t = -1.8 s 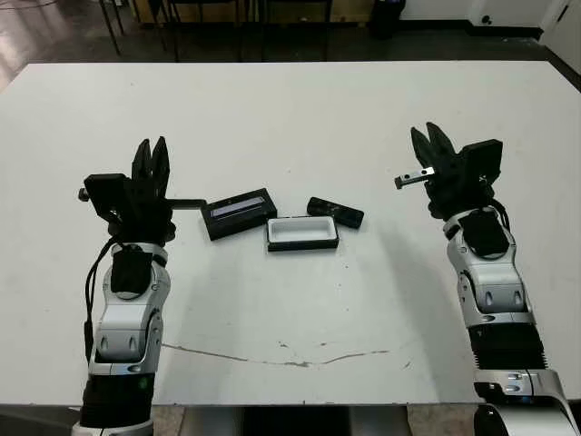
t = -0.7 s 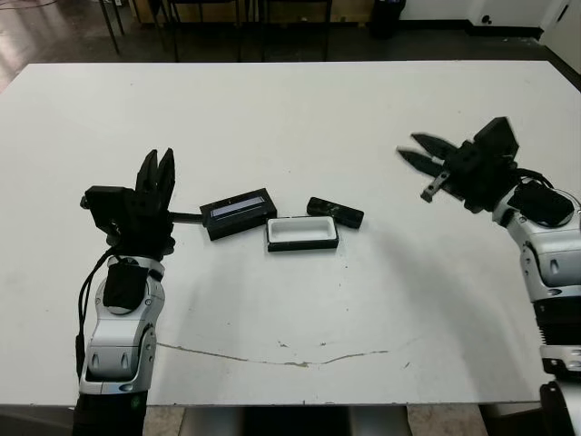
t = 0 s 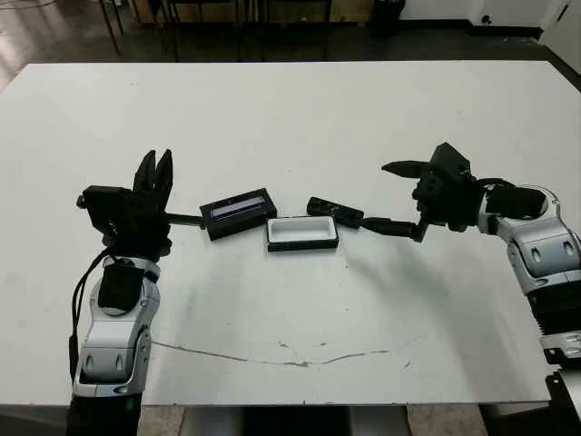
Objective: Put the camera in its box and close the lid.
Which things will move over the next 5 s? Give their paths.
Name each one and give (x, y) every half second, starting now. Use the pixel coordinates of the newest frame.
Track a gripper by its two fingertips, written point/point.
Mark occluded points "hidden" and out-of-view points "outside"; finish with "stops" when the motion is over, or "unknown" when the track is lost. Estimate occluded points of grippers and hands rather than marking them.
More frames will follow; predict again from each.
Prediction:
right gripper: (358, 222)/(381, 168) (359, 222)/(377, 180) (354, 242)/(378, 183) (354, 246)/(377, 191) (347, 240)/(368, 193) (341, 233)/(360, 195) (337, 231)/(354, 194) stops

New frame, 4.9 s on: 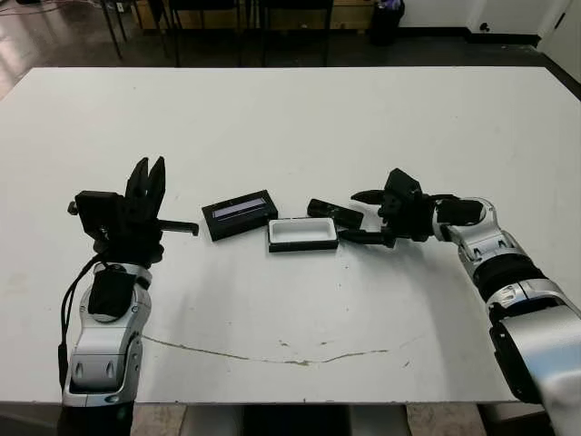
left gripper: (146, 157)/(162, 156) (145, 157)/(160, 157) (144, 158)/(159, 157) (143, 158)/(158, 157) (140, 159)/(156, 159) (138, 161)/(154, 160) (136, 162)/(152, 161) (136, 162)/(152, 161) stops
right gripper: (338, 233)/(350, 197) (343, 233)/(357, 197) (349, 233)/(363, 198) (354, 233)/(369, 198) (347, 234)/(363, 201) (341, 236)/(357, 204) (337, 237)/(354, 205) (337, 236)/(355, 204) (338, 235)/(357, 204) (337, 231)/(360, 201) (337, 237)/(355, 208)

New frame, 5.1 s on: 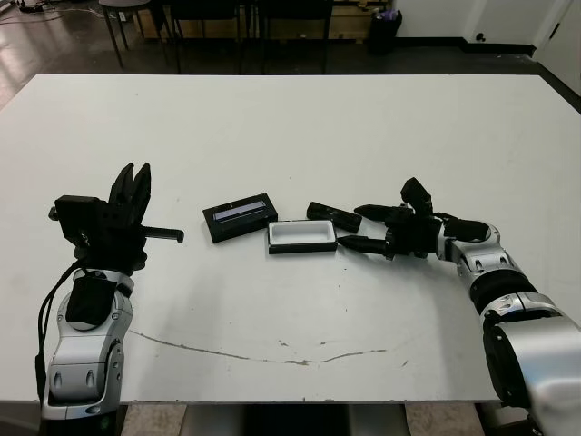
small black camera: (333, 217) (333, 217) (332, 217) (331, 217) (331, 216) (327, 215) (323, 214) (319, 212) (316, 206) (314, 214) (313, 224)
left gripper: (132, 163)/(147, 163) (129, 163)/(145, 162) (128, 163)/(144, 162) (127, 163)/(143, 162) (129, 166)/(145, 166) (134, 168)/(150, 167) (139, 169)/(155, 168) (144, 170)/(160, 169) stops
right gripper: (337, 239)/(354, 210) (336, 239)/(351, 214) (336, 232)/(347, 216) (336, 227)/(343, 217) (337, 227)/(344, 216) (335, 226)/(342, 214) (334, 225)/(341, 212) (332, 223)/(337, 209) (330, 214)/(333, 198) (330, 220)/(330, 204) (330, 229)/(327, 213)

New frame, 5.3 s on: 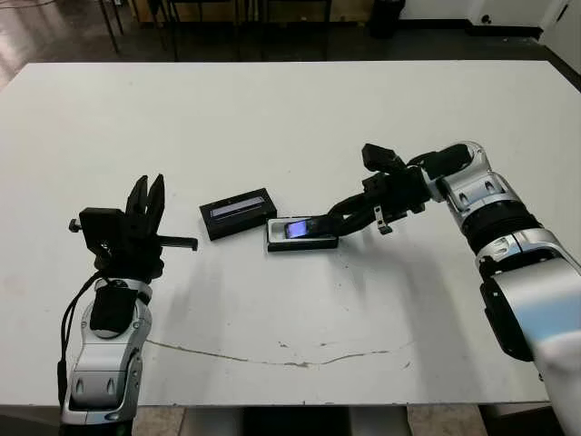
small black camera: (312, 227) (308, 228) (304, 229) stops
black box lid: (239, 214) (239, 214) (239, 214) (239, 214) (239, 214) (239, 214) (239, 214) (239, 214) (239, 214) (235, 215) (227, 205)
left gripper: (146, 175)/(162, 174) (146, 176)/(162, 175) (147, 176)/(162, 175) (147, 176)/(163, 175) (154, 151)/(175, 161) (162, 127)/(187, 147) (195, 141)/(218, 189) (218, 168)/(233, 228) (216, 186)/(233, 241) (212, 198)/(230, 242) (205, 199)/(225, 230)
right gripper: (330, 233)/(326, 216) (330, 225)/(326, 191) (331, 217)/(327, 167) (331, 210)/(327, 142) (347, 198)/(351, 155) (364, 186)/(375, 168) (375, 184)/(385, 174) (377, 188)/(386, 178) (375, 192)/(384, 182) (375, 194)/(384, 184) (377, 196)/(386, 187)

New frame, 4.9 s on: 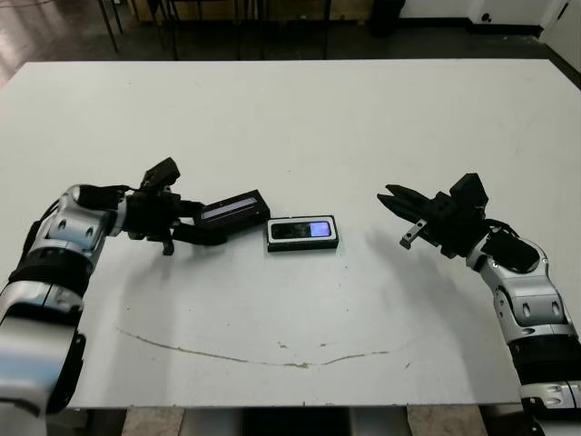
black box lid: (231, 215) (212, 163) (257, 212) (266, 228) (288, 228) (306, 229) (310, 233) (301, 233) stops
left gripper: (209, 208)/(227, 240) (191, 164)/(215, 192) (237, 202)/(251, 236) (246, 221)/(255, 258) (267, 220)/(274, 257) (285, 219)/(290, 257) (290, 219)/(294, 258) (281, 206)/(282, 259) (197, 199)/(202, 264) (155, 124)/(214, 165) (284, 165)/(303, 178)
right gripper: (377, 195)/(386, 186) (377, 197)/(385, 188) (379, 197)/(387, 188) (382, 198)/(390, 189) (384, 198)/(393, 189) (387, 198)/(396, 189) (393, 200)/(402, 191) (385, 202)/(394, 193) (380, 201)/(389, 192) (377, 195)/(385, 186) (376, 194)/(385, 185)

